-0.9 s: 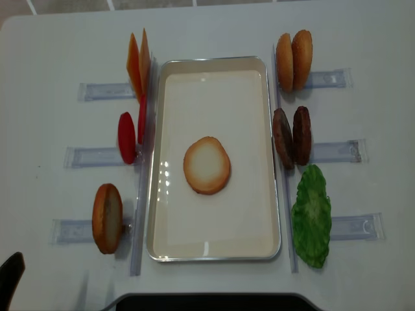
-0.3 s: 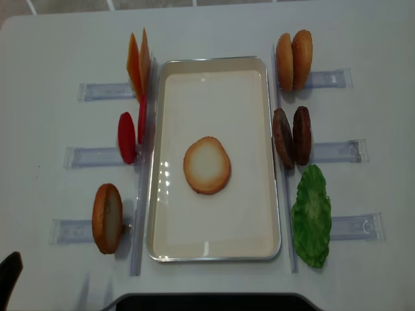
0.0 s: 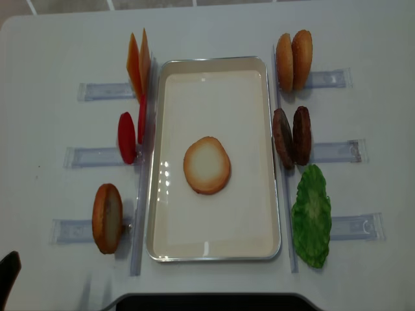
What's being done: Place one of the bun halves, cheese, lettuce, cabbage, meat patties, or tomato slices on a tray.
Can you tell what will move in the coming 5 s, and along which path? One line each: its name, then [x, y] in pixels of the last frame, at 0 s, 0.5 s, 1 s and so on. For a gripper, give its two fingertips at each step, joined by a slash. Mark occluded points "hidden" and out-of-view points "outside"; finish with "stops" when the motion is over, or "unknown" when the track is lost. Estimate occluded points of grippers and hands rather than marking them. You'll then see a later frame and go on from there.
green lettuce leaf: [313, 211] [313, 211] [313, 211] [313, 211] [313, 211] [305, 182] [253, 134] [200, 128] [190, 150] [185, 159] [182, 160]
left gripper: [16, 252]/[0, 253] [12, 251]/[0, 251] [12, 251]/[0, 251] [10, 250]/[0, 251] [7, 250]/[0, 250] [4, 249]/[0, 249] stops
right gripper: outside outside outside outside [315, 190]/[303, 183] [313, 164]/[303, 158] [265, 115]/[257, 107] [201, 114]/[194, 106] [189, 136]/[183, 129] [186, 143]/[180, 135] [183, 146]/[177, 138]

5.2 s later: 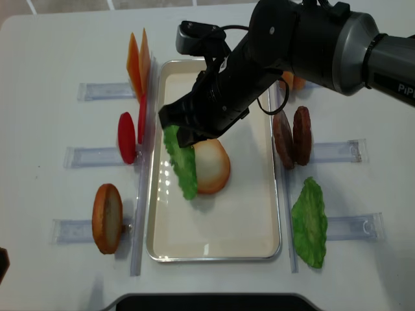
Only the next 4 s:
green lettuce leaf: [181, 160] [177, 161] [184, 162] [193, 160] [207, 164] stops
right gripper: [182, 146]/[176, 138] [180, 145]/[175, 136] [184, 146]/[178, 139] [196, 142]/[190, 134] [223, 135]/[210, 128] [290, 68]/[272, 56] outside outside outside

